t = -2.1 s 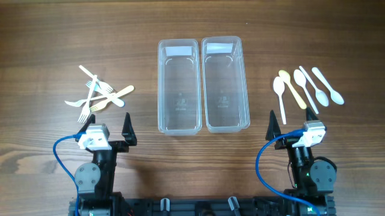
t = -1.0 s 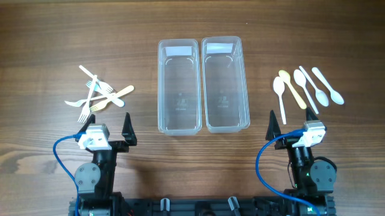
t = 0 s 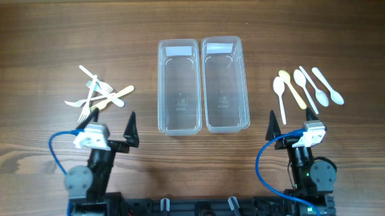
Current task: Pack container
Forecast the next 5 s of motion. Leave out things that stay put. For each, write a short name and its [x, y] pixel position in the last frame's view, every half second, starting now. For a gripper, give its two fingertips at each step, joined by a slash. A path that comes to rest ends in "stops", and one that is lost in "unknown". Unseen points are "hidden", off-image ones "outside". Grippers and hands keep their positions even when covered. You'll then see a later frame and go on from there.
white plastic fork: [88, 101] [88, 101] hidden hidden hidden hidden hidden hidden hidden [100, 94] [104, 83]
yellow plastic fork: [112, 98] [112, 98] [112, 98] [112, 98] [112, 98] [112, 98] [112, 98] [112, 98] [114, 99] [118, 100] [122, 100]
robot's left gripper: [97, 106]/[131, 111] [93, 77]/[128, 80] [95, 84]/[122, 82] [88, 83]/[115, 78] [85, 84]/[108, 79] [78, 86]/[100, 80] [87, 90]/[102, 87] [90, 88]/[99, 86] [93, 87]/[96, 87] [87, 77]/[88, 77] [97, 69]/[97, 68]

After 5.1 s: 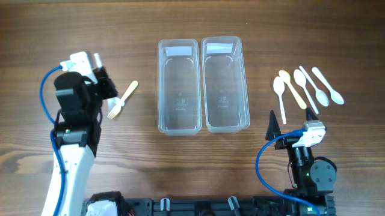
white plastic fork: [105, 82] [165, 91] [180, 91] [187, 101] stops
yellow plastic fork: [123, 100] hidden [123, 100] [123, 100] [123, 100] [123, 100] [123, 100] [123, 100] [122, 100] [136, 92] [154, 82]
robot's left gripper: [104, 69]/[104, 68] [169, 79]/[169, 79] [176, 72]/[184, 72] [167, 65]/[182, 69] [100, 74]/[119, 76] [113, 92]/[131, 97] [120, 92]/[136, 97] [120, 95]/[133, 99] [122, 97]/[125, 98] [121, 89]/[121, 89] [137, 61]/[137, 61]

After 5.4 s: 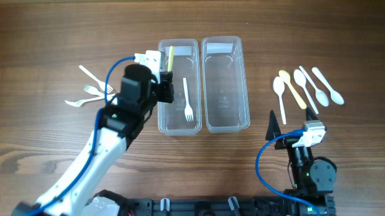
yellow plastic fork: [169, 74] [182, 95] [186, 97] stops
robot's left gripper: [170, 74]/[171, 74] [169, 78]/[184, 78] [148, 62]/[175, 61] [95, 71]/[114, 59] [91, 108]/[94, 91] [94, 111]/[94, 102] [89, 106]/[89, 95] [91, 108]/[91, 97] [91, 105]/[90, 96] [91, 103]/[91, 101] [84, 98]/[84, 97]

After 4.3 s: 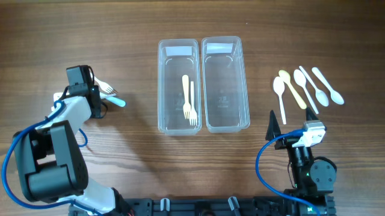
light blue plastic fork: [105, 96] [106, 99] [106, 101] [106, 101] [106, 101] [108, 98] [112, 90] [111, 88] [106, 86] [101, 83] [120, 69]
white plastic fork: [88, 100] [85, 96] [83, 93] [83, 91] [83, 90] hidden [81, 86] stops
robot's left gripper: [91, 104]/[91, 99] [91, 102]/[91, 102] [72, 85]/[72, 84] [76, 87]/[74, 70] [92, 102]/[95, 87] [92, 97]/[95, 81] [103, 88]/[103, 88] [102, 91]/[102, 91] [96, 92]/[96, 92] [94, 84]/[94, 84] [96, 66]/[96, 66]

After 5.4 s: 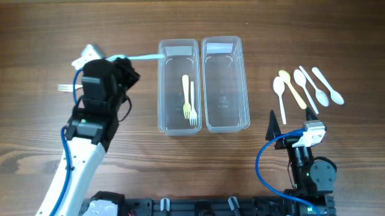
light blue plastic fork: [136, 58] [151, 64] [163, 71] [170, 78] [175, 82] [179, 84] stops
robot's left gripper: [130, 60]/[130, 60] [141, 60]/[141, 60] [156, 66]/[156, 66] [166, 73]/[166, 73] [169, 76]/[169, 76] [163, 66]/[178, 78] [110, 60]/[126, 50] [84, 82]/[86, 58] [90, 79]/[90, 60] [87, 82]/[86, 64] [86, 77]/[85, 61]

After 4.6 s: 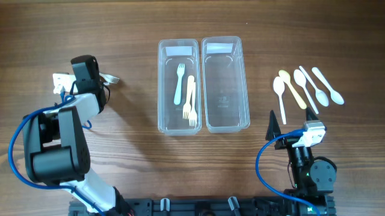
white plastic fork: [81, 86] [81, 86] [81, 86] [83, 93] [78, 98] stops
robot's left gripper: [87, 83]/[86, 64] [87, 75]/[86, 60] [92, 78]/[91, 63] [94, 93]/[94, 75] [83, 102]/[85, 84] [77, 78]/[86, 68] [73, 90]/[87, 78] [70, 88]/[82, 79] [70, 93]/[87, 83] [69, 97]/[84, 87] [71, 98]/[87, 89]

